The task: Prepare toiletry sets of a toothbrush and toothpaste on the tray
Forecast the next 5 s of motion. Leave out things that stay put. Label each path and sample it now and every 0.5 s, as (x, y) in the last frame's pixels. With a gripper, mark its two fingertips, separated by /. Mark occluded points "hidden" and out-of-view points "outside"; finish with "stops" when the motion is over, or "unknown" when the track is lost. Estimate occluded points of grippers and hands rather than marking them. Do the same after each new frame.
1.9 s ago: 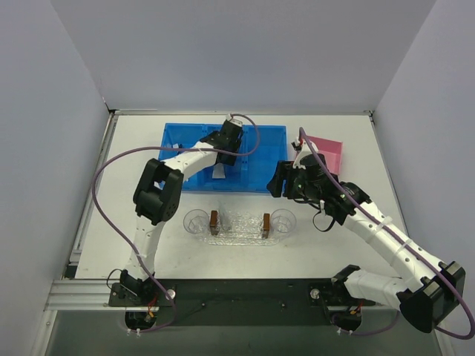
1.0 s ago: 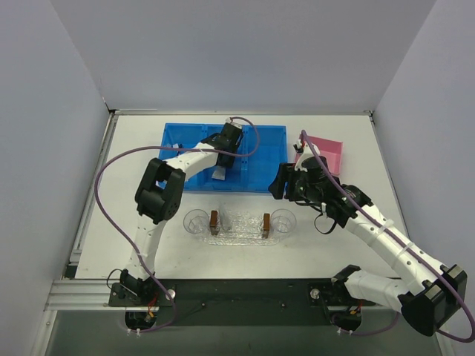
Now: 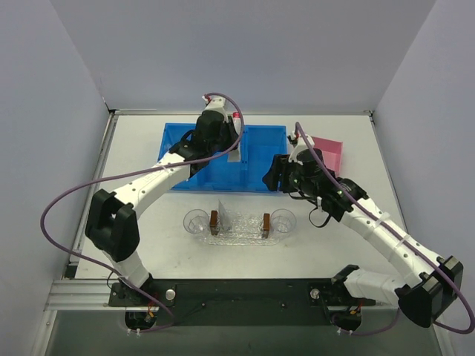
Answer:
white toothpaste tube with red cap: (235, 138) (249, 152) (252, 155) (258, 158) (265, 170) (274, 198) (276, 244) (276, 258) (273, 262) (274, 265) (275, 268)
robot's left gripper: (234, 138)/(240, 137) (249, 152)/(254, 152) (253, 157)/(257, 157) (253, 154)/(268, 154) (236, 144)/(251, 150) (249, 185)/(250, 209) (260, 225)/(253, 247) (269, 244)/(260, 262) (272, 243)/(262, 262) (271, 256)/(258, 271) (270, 261)/(264, 268)
robot's right gripper: (264, 179)/(276, 178) (251, 175)/(262, 173) (253, 175)/(254, 174) (257, 176)/(257, 176) (271, 186)/(271, 186) (285, 217)/(285, 217) (289, 254)/(289, 254) (287, 264)/(287, 264) (284, 266)/(284, 266) (287, 269)/(287, 269) (289, 269)/(289, 269)

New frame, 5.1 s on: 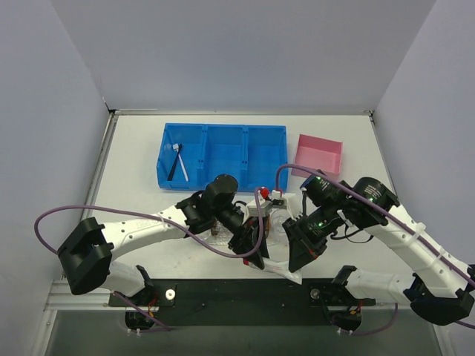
white toothpaste tube with red cap: (275, 268) (274, 266) (267, 237) (268, 233) (269, 230) (275, 219) (266, 207) (248, 207) (245, 211) stops
robot's left gripper: (269, 263)/(265, 268) (268, 262)/(266, 266) (263, 235)/(262, 239) (263, 233)/(262, 237) (262, 232)/(261, 236) (241, 194)/(245, 213) (173, 162)/(195, 167) (166, 165)/(189, 169) stops
robot's right gripper: (289, 269)/(289, 269) (281, 249)/(285, 243) (283, 233)/(293, 224) (282, 225)/(288, 220) (284, 223)/(284, 223) (294, 213)/(294, 213) (271, 203)/(271, 203) (252, 201)/(252, 201) (247, 204)/(247, 204) stops

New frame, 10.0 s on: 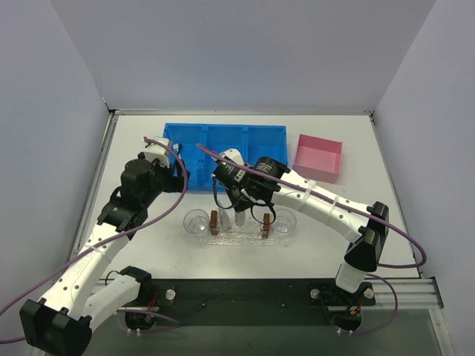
robot's left gripper: (166, 168)/(190, 172) (166, 168)/(190, 172) (166, 168)/(190, 172) (166, 168)/(190, 172) (166, 168)/(190, 172) (163, 168)/(185, 171) (170, 154)/(186, 156) (175, 151)/(183, 152) (174, 159)/(179, 161) (173, 163)/(178, 164) (174, 163)/(177, 164)
robot's right gripper: (240, 206)/(240, 206) (239, 207)/(239, 207) (239, 209)/(239, 209) (239, 210)/(239, 210) (237, 211)/(241, 209) (235, 210)/(246, 203) (256, 190)/(266, 186) (263, 190)/(273, 187) (270, 195)/(280, 192) stops

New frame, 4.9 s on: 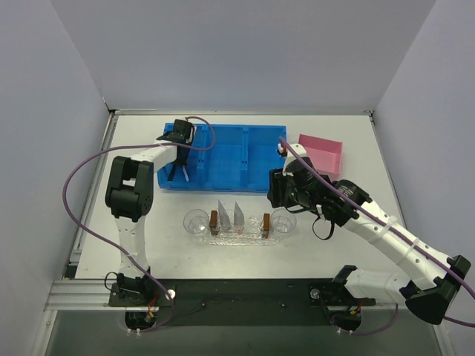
black toothbrush: (175, 162) (175, 162) (193, 153) (248, 180) (252, 189) (253, 189) (253, 190) (262, 184) (282, 181) (274, 195) (264, 205)
robot's left gripper: (174, 163)/(177, 163) (175, 158)/(178, 159) (196, 140)/(199, 141) (246, 185)/(248, 188) (251, 189)/(253, 192) (251, 189)/(253, 193) (251, 189)/(253, 193) (247, 182)/(255, 197) (217, 154)/(233, 170) (189, 148)/(208, 154) (187, 148)/(206, 154)
robot's right gripper: (269, 195)/(279, 192) (270, 195)/(280, 192) (266, 182)/(280, 177) (269, 172)/(281, 167) (268, 176)/(278, 173) (268, 178)/(273, 177) (268, 178)/(268, 178) (273, 174)/(274, 174) (295, 171)/(296, 170) (277, 193)/(278, 193) (268, 197)/(268, 197)

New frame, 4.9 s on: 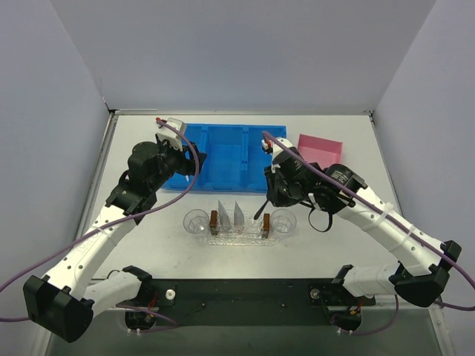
black toothbrush: (265, 205) (260, 210) (258, 212) (257, 212) (257, 212) (256, 212) (254, 213) (253, 213) (248, 214) stops
robot's right gripper: (268, 196)/(269, 196) (262, 200)/(263, 200) (259, 202)/(260, 202) (258, 201)/(259, 201) (257, 202)/(258, 201) (256, 202)/(257, 202) (254, 202)/(254, 201) (252, 203)/(257, 201) (250, 203)/(260, 198) (250, 203)/(263, 196) (263, 192)/(277, 187)

